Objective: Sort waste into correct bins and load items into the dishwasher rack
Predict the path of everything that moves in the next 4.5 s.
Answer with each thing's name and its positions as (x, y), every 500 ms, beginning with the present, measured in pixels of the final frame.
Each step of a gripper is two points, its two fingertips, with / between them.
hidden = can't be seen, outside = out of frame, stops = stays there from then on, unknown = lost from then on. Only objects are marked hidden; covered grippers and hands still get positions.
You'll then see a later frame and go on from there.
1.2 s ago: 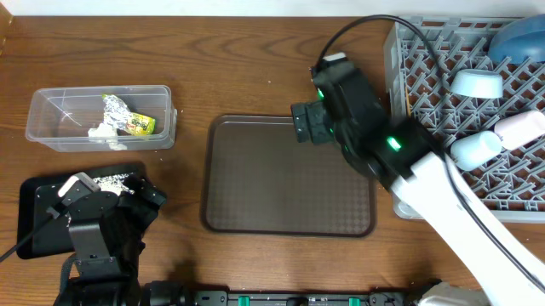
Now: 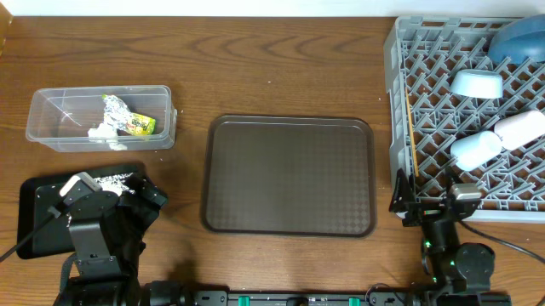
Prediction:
robot's left gripper: (112, 207)/(145, 173) (112, 207)/(145, 173) (112, 207)/(145, 173) (112, 207)/(145, 173) (108, 216)/(142, 182) (125, 190)/(162, 170) (135, 183)/(172, 168) stops

